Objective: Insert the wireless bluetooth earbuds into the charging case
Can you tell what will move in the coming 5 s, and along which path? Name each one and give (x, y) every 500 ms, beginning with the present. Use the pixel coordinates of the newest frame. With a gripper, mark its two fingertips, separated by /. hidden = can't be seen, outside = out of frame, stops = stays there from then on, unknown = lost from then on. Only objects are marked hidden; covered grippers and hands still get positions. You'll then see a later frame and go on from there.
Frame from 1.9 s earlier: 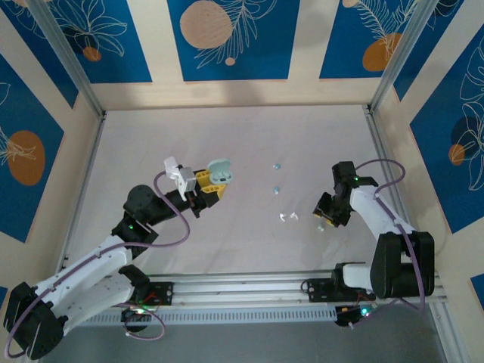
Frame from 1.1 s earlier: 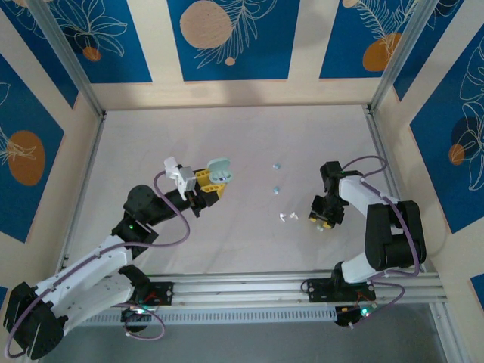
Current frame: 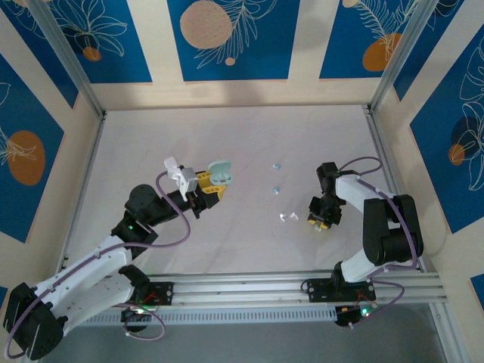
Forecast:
mint green charging case: (220, 173) (220, 173) (220, 173) (225, 172) (229, 171) stops
mint green earbud: (318, 228) (317, 230) (317, 230) (290, 210) (263, 191) (244, 179) (234, 179) (228, 178) stops
robot's left gripper: (219, 177)/(224, 185) (219, 177)/(224, 185) (219, 177)/(224, 185) (221, 176)/(225, 183) (229, 177)/(233, 183) (232, 175)/(236, 182) stops
robot's right gripper: (314, 222)/(321, 225) (314, 225)/(320, 227) (315, 225)/(319, 227) (298, 196)/(301, 197) (263, 172)/(265, 174) (236, 175)/(238, 176) (228, 171)/(231, 172) (225, 172)/(228, 173) (226, 173)/(230, 173) stops

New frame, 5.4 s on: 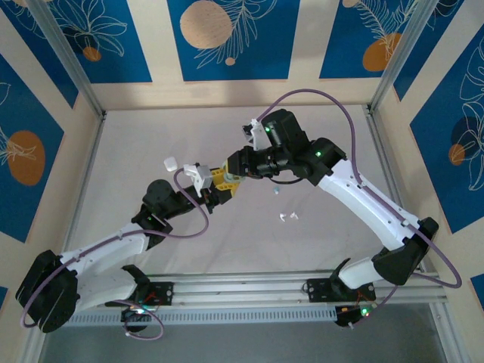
mint green charging case: (232, 172) (232, 172) (232, 171) (231, 172) (231, 174) (230, 174) (231, 173) (240, 173) (249, 172) (244, 174) (240, 176)
robot's left gripper: (233, 175)/(237, 182) (233, 174)/(237, 182) (233, 174)/(237, 182) (230, 176)/(234, 184) (230, 176)/(234, 184) (230, 173)/(234, 181) (229, 171)/(234, 181) (219, 169)/(231, 188) (206, 169)/(223, 183) (191, 176)/(211, 184) (179, 181)/(199, 184)
robot's right gripper: (226, 169)/(232, 170) (228, 173)/(233, 174) (231, 171)/(237, 172) (243, 151)/(253, 154) (227, 163)/(239, 166) (229, 172)/(235, 178) (230, 173)/(232, 176) (242, 168)/(245, 171) (252, 175)/(256, 178) (243, 173)/(247, 176) (236, 173)/(240, 176)

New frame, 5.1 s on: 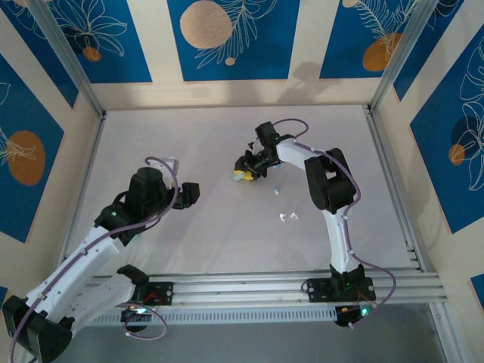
robot's left gripper: (176, 184)/(196, 185) (169, 193)/(189, 190) (167, 193)/(188, 190) (164, 191)/(185, 188) (163, 191)/(184, 187) (162, 192)/(183, 188) (161, 191)/(181, 187) (146, 188)/(168, 183) (147, 188)/(169, 183) (164, 181)/(186, 177) (163, 164)/(183, 158)
robot's right gripper: (235, 173)/(241, 176) (239, 175)/(250, 180) (239, 171)/(251, 172) (241, 157)/(256, 161) (237, 172)/(251, 177) (241, 171)/(251, 172) (245, 170)/(250, 167) (237, 171)/(242, 162) (227, 183)/(236, 171) (242, 171)/(256, 167) (250, 184)/(266, 183)

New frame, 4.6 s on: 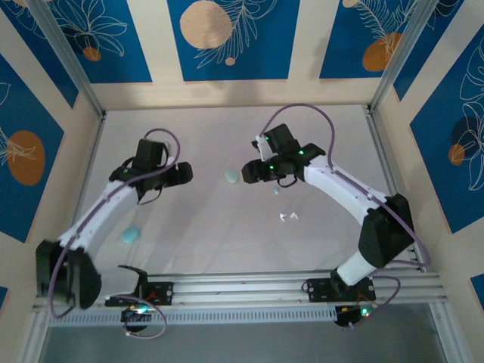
white charging case: hidden (171, 163) (171, 164) (170, 165) (170, 178) (192, 201) (203, 188) (207, 185) (207, 182) (213, 177) (233, 178)
robot's left gripper: (166, 177)/(187, 172) (164, 163)/(182, 158) (164, 163)/(179, 158) (163, 166)/(175, 162) (166, 179)/(176, 174) (188, 200)/(194, 192) (201, 190)/(203, 179) (204, 187)/(205, 176) (204, 186)/(204, 175) (202, 183)/(206, 165) (209, 170)/(220, 182)
robot's right gripper: (245, 176)/(259, 173) (250, 184)/(267, 183) (250, 185)/(267, 185) (250, 187)/(267, 187) (255, 189)/(273, 190) (258, 194)/(270, 195) (219, 199)/(229, 193) (205, 187)/(214, 182) (203, 184)/(209, 182) (209, 179)/(211, 178) (241, 178)/(241, 174)

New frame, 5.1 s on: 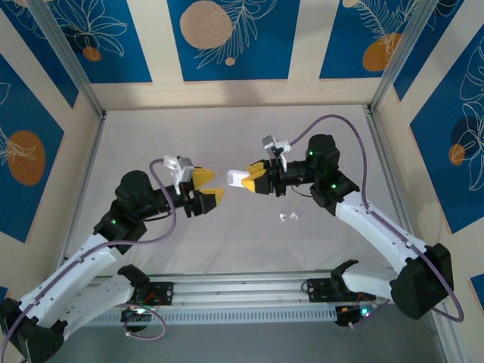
robot's left gripper: (215, 175)/(223, 190) (231, 179)/(233, 195) (234, 178)/(235, 191) (234, 177)/(235, 191) (234, 177)/(235, 186) (235, 175)/(236, 184) (234, 173)/(235, 183) (236, 173)/(237, 181) (236, 172)/(237, 184) (236, 174)/(237, 181) (235, 174)/(236, 179)
robot's right gripper: (243, 181)/(242, 177) (243, 185)/(242, 181) (240, 185)/(239, 181) (239, 183)/(238, 179) (239, 182)/(238, 178) (239, 179)/(238, 175) (240, 179)/(239, 174) (240, 178)/(239, 174) (240, 176)/(239, 172) (240, 177)/(239, 173) (239, 175)/(240, 168)

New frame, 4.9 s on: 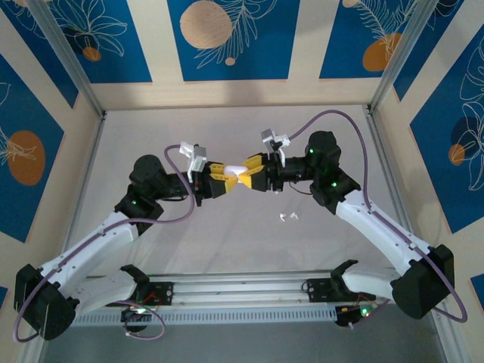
white charging case: (236, 175) (235, 172) (232, 172) (226, 173) (222, 174) (221, 174) (221, 174) (221, 174) (221, 175) (223, 174) (225, 173)
robot's left gripper: (236, 174)/(236, 179) (235, 174)/(236, 178) (233, 175)/(234, 180) (226, 177)/(228, 182) (221, 177)/(223, 181) (220, 177)/(222, 181) (220, 178)/(222, 182) (220, 178)/(222, 183) (220, 178)/(222, 182) (220, 178)/(222, 183) (224, 177)/(226, 181)
robot's right gripper: (240, 176)/(239, 169) (239, 171)/(241, 161) (240, 164)/(244, 156) (283, 158)/(290, 160) (279, 211)/(288, 212) (280, 214)/(289, 214) (279, 214)/(288, 214) (280, 214)/(287, 213) (280, 214)/(287, 214) (280, 214)/(286, 213) (271, 173)/(278, 174)

